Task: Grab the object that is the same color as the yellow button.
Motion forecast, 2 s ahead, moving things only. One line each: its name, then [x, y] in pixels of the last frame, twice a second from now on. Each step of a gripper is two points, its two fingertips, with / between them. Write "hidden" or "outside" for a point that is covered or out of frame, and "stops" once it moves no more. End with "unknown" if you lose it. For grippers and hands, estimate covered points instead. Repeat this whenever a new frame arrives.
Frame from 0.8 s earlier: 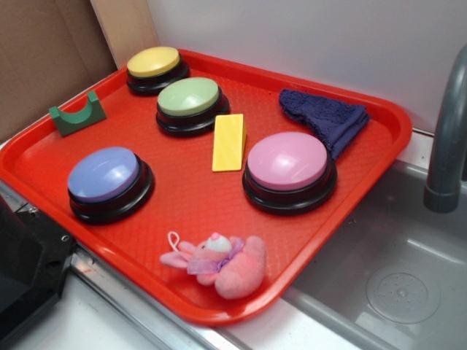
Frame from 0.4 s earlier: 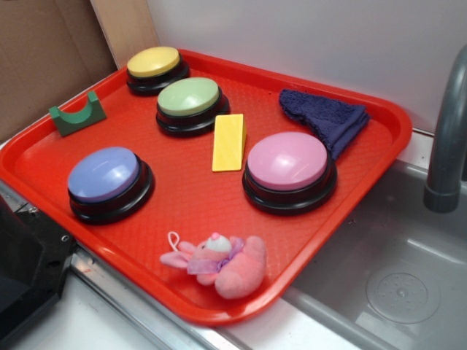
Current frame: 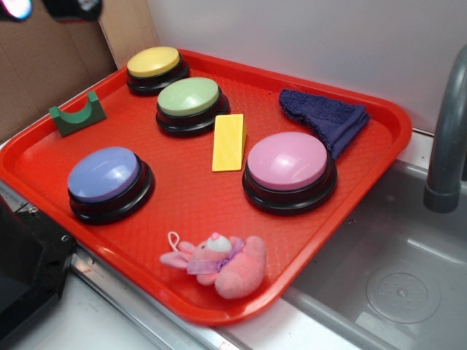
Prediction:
robot's right gripper: [34, 33]/[88, 33] [154, 88]/[213, 75] [199, 122]/[254, 106] [218, 146]/[272, 132] [230, 154]/[278, 143]

